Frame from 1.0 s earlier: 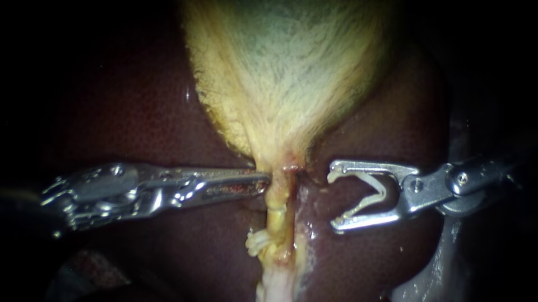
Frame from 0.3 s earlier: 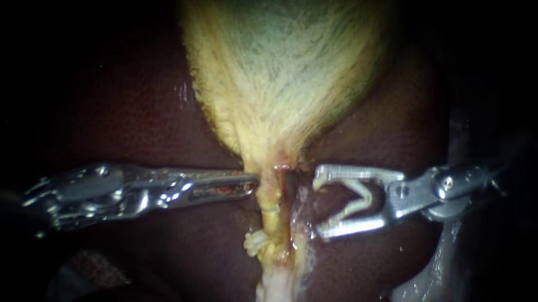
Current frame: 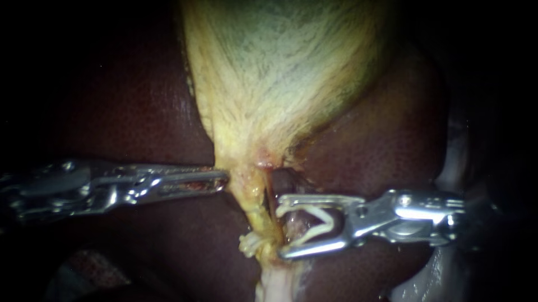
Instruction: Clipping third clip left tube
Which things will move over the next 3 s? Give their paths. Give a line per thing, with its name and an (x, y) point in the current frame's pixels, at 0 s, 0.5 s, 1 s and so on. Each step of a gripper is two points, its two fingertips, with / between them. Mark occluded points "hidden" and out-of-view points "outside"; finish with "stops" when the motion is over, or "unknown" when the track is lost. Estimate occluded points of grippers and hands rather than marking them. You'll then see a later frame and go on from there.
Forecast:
white surgical clip: (306, 226) (277, 221) (276, 221) (256, 242) (255, 237) (257, 226) (260, 217)
left gripper: (228, 175)/(226, 183) (227, 182)/(225, 190) (227, 185)/(225, 192) (232, 183)/(230, 191) (234, 183)/(233, 191) stops
right gripper: (280, 200)/(280, 254) (254, 199)/(252, 242) (257, 199)/(252, 242) (236, 222)/(234, 266) (232, 222)/(232, 256) (233, 216)/(233, 238) (235, 211)/(235, 223)

